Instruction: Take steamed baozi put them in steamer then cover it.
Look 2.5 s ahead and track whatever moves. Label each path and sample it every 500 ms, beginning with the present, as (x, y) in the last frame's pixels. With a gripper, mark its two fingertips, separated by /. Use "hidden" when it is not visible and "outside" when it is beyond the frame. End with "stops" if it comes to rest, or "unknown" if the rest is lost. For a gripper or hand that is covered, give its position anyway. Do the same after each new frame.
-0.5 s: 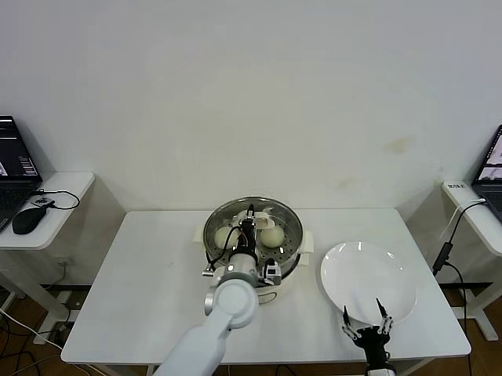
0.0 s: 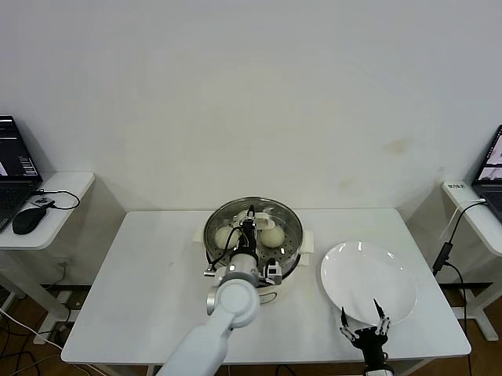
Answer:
left gripper: (252, 205)/(251, 222) (251, 205)/(251, 223) (248, 201)/(249, 226) (233, 212)/(240, 235) (184, 254)/(210, 267) (155, 279)/(192, 287)
right gripper: (342, 306)/(374, 298) (340, 307)/(372, 299) (339, 307)/(370, 298) (339, 309)/(371, 299) (337, 313)/(368, 304) (335, 316)/(367, 306)

